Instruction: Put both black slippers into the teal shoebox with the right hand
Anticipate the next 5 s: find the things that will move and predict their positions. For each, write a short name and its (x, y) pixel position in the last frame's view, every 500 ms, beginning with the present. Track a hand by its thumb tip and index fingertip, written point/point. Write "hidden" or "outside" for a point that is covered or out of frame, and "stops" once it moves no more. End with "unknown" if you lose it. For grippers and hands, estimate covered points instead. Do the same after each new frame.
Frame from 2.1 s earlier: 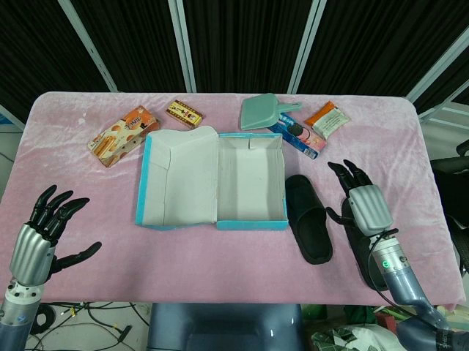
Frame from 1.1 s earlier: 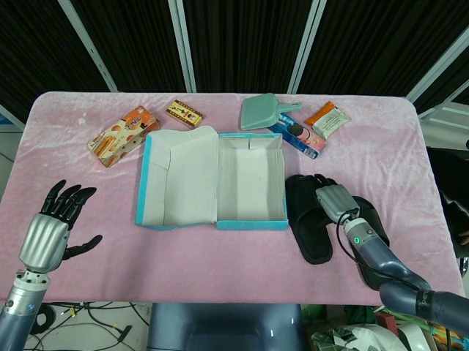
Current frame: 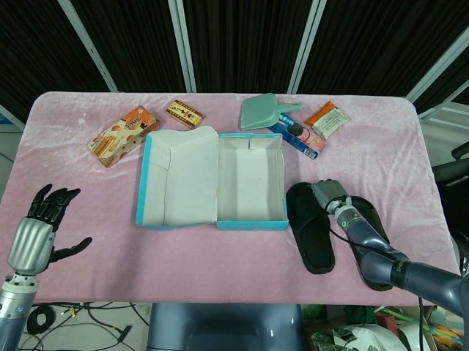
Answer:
black slipper: (310, 227) (316, 221) (325, 211) (280, 198) (264, 175) (255, 157) (248, 166) (239, 184) (236, 198) (243, 205) (245, 210)
teal shoebox: (212, 181) (212, 181) (212, 181) (212, 181) (212, 181) (212, 181) (212, 181) (215, 185) (218, 196) (221, 203) (222, 207)
left robot hand: (91, 239)/(79, 190) (92, 238)/(81, 189) (93, 240)/(82, 191) (97, 242)/(89, 193) (96, 243)/(87, 193) (92, 242)/(83, 192) stops
right robot hand: (315, 217)/(306, 188) (324, 212)/(315, 181) (333, 203)/(331, 166) (299, 191)/(290, 154) (282, 173)/(277, 137) (272, 160)/(269, 123) (266, 169)/(265, 133) (257, 185)/(252, 149) (255, 194)/(248, 162) (260, 202)/(253, 169) (262, 207)/(255, 171)

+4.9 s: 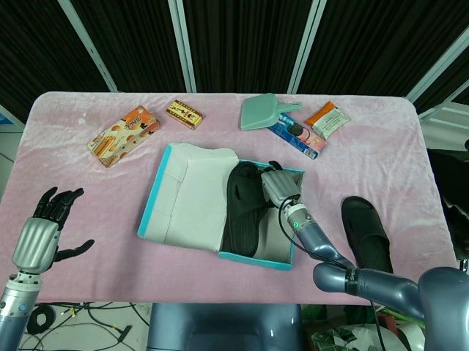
black slipper: (245, 209) (245, 214) (246, 215) (246, 214) (245, 214) (255, 214) (252, 219) (248, 218) stops
right robot hand: (262, 205)/(255, 172) (262, 212)/(254, 170) (262, 215)/(246, 170) (257, 220)/(241, 182) (256, 224)/(236, 195) (261, 223)/(245, 195) (260, 226)/(244, 195) (260, 225)/(240, 192) (288, 224)/(268, 183) (340, 232)/(324, 186) (363, 238)/(351, 196)

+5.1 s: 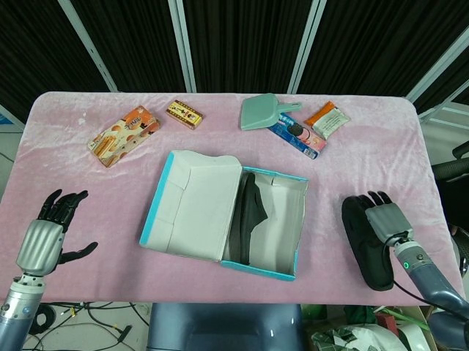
black slipper: (246, 217) (246, 217) (246, 217) (246, 217) (246, 217) (246, 217) (246, 217) (250, 220) (257, 225) stops
black slipper: (368, 242) (368, 242) (366, 241) (348, 227) (311, 216) (283, 213) (281, 206) (285, 217) (286, 231) stops
teal shoebox: (225, 214) (225, 214) (225, 214) (225, 214) (225, 214) (225, 214) (225, 214) (228, 216) (235, 220) stops
left robot hand: (97, 243)/(87, 192) (95, 246)/(83, 195) (94, 245)/(83, 195) (94, 244)/(83, 193) (93, 241)/(82, 191) (87, 239)/(75, 188) (85, 240)/(72, 188) (86, 241)/(74, 188) (88, 240)/(76, 188) stops
right robot hand: (366, 238)/(355, 198) (372, 237)/(363, 200) (372, 233)/(363, 198) (360, 221)/(350, 184) (330, 211)/(319, 175) (301, 211)/(292, 174) (300, 208)/(292, 170) (303, 218)/(294, 181) (304, 232)/(292, 192) (303, 233)/(291, 185) (304, 226)/(291, 191)

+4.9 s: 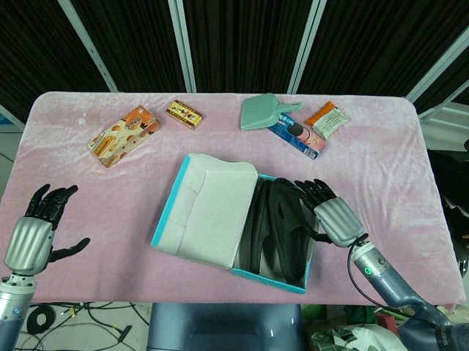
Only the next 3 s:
left robot hand: (89, 239)/(77, 188) (90, 239)/(79, 187) (91, 239)/(80, 187) (90, 239)/(78, 187) (90, 239)/(78, 188) (87, 237)/(74, 186) (71, 238)/(53, 188)
right robot hand: (303, 227)/(292, 188) (304, 228)/(285, 199) (298, 235)/(278, 202) (299, 234)/(284, 199) (300, 234)/(284, 199) (306, 222)/(288, 185) (364, 212)/(364, 170)

